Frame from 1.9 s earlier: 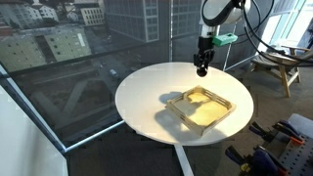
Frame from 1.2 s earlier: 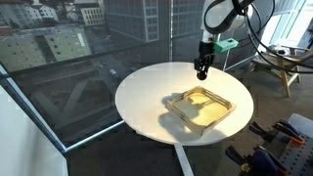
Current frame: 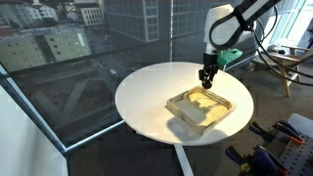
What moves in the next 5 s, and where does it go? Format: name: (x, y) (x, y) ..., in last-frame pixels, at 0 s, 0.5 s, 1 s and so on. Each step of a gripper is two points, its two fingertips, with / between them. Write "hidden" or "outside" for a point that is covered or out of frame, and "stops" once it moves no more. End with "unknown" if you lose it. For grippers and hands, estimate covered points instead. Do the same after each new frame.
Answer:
dark red plum: (207, 85) (207, 88) (207, 91) (207, 95) (208, 98) (208, 105) (206, 119) (197, 120) (191, 115) stops
gripper: (210, 82)/(204, 85) (211, 85)/(204, 88) (210, 88)/(204, 92) (211, 92)/(205, 96) (212, 95)/(206, 99) (213, 96)/(207, 100) (215, 93)/(205, 99) (215, 93)/(205, 99) (214, 90)/(204, 96) (214, 85)/(203, 91) (216, 81)/(204, 87)

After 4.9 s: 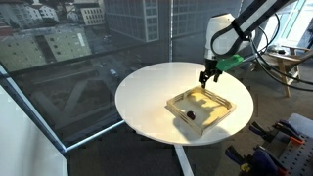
gripper: (215, 82)/(204, 87) (217, 78)/(206, 83) (218, 75)/(206, 80) (219, 72)/(206, 77) (220, 69)/(207, 73) (221, 67)/(207, 71) (219, 63)/(205, 66) (217, 60)/(204, 63) (218, 59)/(205, 62) (220, 56)/(207, 59) (221, 53)/(208, 56)

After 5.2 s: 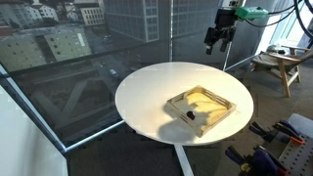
gripper: (222, 52)/(209, 55) (227, 50)/(213, 53) (234, 49)/(220, 52) (241, 46)/(226, 49) (244, 43)/(229, 45) (245, 40)/(230, 41) (244, 38)/(230, 39) stops

